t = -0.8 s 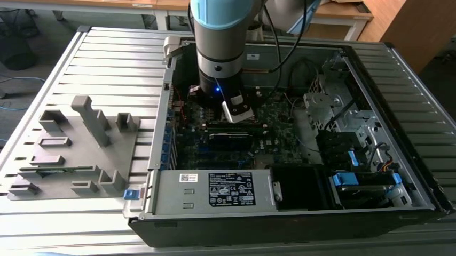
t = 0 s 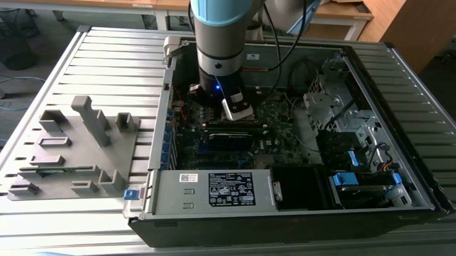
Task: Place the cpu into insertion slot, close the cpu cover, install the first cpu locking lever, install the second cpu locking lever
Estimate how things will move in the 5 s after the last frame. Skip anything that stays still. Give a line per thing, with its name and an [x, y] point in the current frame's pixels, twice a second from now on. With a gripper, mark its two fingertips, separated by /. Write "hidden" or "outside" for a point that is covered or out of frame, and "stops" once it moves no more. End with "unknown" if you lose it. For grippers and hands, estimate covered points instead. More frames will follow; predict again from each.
gripper: [222, 114]/[222, 114] [222, 114]/[222, 114] [222, 113]/[222, 113] [222, 114]/[222, 114] [222, 116]/[222, 116] [223, 115]/[223, 115] [226, 115]/[226, 115] [230, 115]/[230, 115] [233, 114]/[232, 114] stops

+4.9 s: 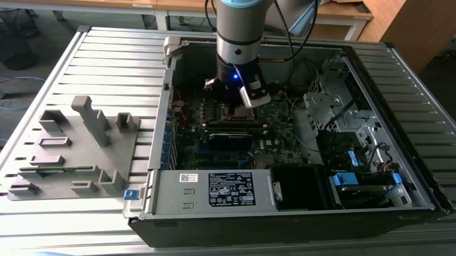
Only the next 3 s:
gripper: [234, 111]/[234, 111] [234, 111]/[234, 111] [235, 110]/[235, 110] [235, 107]/[235, 107] [237, 106]/[237, 106] [241, 105]/[241, 105] [242, 105]/[242, 105]

